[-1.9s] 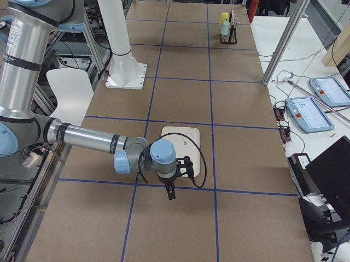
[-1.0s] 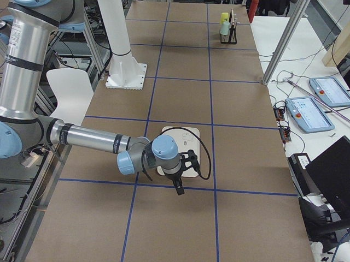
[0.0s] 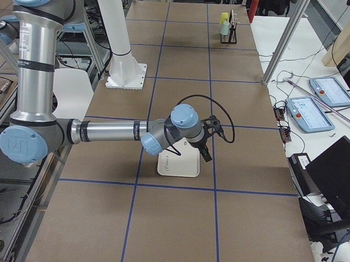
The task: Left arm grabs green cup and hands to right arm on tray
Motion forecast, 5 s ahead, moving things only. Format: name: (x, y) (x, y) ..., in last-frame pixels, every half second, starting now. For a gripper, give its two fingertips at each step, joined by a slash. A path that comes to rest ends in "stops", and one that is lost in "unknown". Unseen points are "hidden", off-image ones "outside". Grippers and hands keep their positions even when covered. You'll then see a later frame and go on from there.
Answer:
robot's left gripper: outside (222, 4)/(218, 9) (224, 13)/(221, 18) (225, 20)/(223, 26) (225, 23)/(223, 29) (224, 25)/(221, 31) (224, 26)/(221, 31) (224, 25)/(222, 31) (225, 25)/(222, 31) (225, 26)/(223, 31) (227, 23)/(225, 27)
robot's right gripper: (200, 141)/(208, 157) (208, 127)/(215, 143) (209, 122)/(217, 138) stops

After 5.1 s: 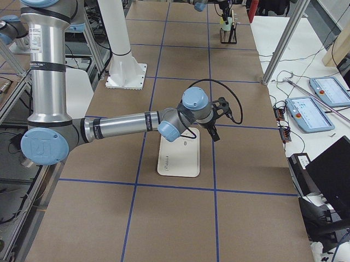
pale green cup: (226, 24) (225, 11) (222, 5) (217, 3) (209, 7) (202, 11) (198, 11) (194, 10) (190, 9) (187, 9) (187, 10)
robot's left gripper: (227, 22)/(225, 26) (226, 11)/(224, 14) (222, 1)/(221, 3) (217, 1)/(217, 2) (208, 10)/(208, 8) (201, 14)/(201, 11) (197, 13)/(197, 8) (192, 15)/(193, 10) (190, 14)/(191, 8) (186, 13)/(187, 7) (185, 13)/(186, 7)
robot's right gripper: (208, 122)/(216, 137) (208, 121)/(216, 137) (209, 118)/(216, 134) (209, 101)/(213, 117) (206, 82)/(209, 100) (206, 57)/(208, 75) (198, 36)/(200, 53) (188, 15)/(190, 30) (185, 7)/(187, 22) (184, 5)/(186, 19) (184, 3)/(186, 16)

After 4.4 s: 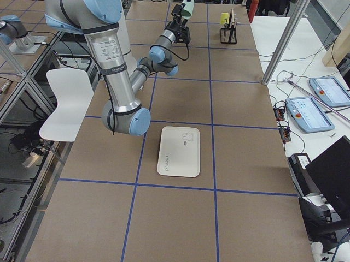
pale green cup: (188, 9) (187, 10) (186, 10) (186, 10) (186, 10) (186, 10) (185, 12) (195, 28) (203, 48) (211, 67) (202, 89)
robot's left gripper: (186, 13)/(187, 7) (185, 13)/(186, 7) (184, 14)/(185, 7) (184, 16)/(185, 9) (184, 17)/(184, 10) (186, 15)/(186, 6) (189, 14)/(189, 4) (190, 17)/(191, 9) (195, 23)/(195, 18) (203, 20)/(202, 21) (210, 2)/(206, 7)
robot's right gripper: (184, 5)/(186, 20) (184, 3)/(186, 17) (184, 3)/(186, 14) (184, 3)/(186, 13) (184, 4)/(186, 12) (185, 7)/(185, 8) (185, 7)/(185, 8) (198, 22)/(198, 23) (212, 43)/(212, 44) (215, 64)/(215, 64) (202, 82)/(202, 82)

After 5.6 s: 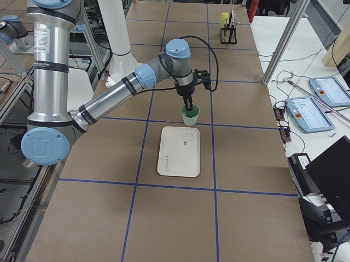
pale green cup: (190, 115) (184, 125) (177, 135) (175, 142) (177, 145) (182, 146) stops
robot's left gripper: outside outside outside stops
robot's right gripper: (190, 109)/(190, 110) (183, 121)/(183, 122) (178, 131)/(178, 131) (174, 138)/(174, 139) (181, 141)/(181, 142) (185, 141)/(185, 142) (186, 128)/(186, 138) (186, 131)/(189, 145) (176, 159)/(180, 176) (168, 170)/(170, 188) (168, 171)/(170, 189)

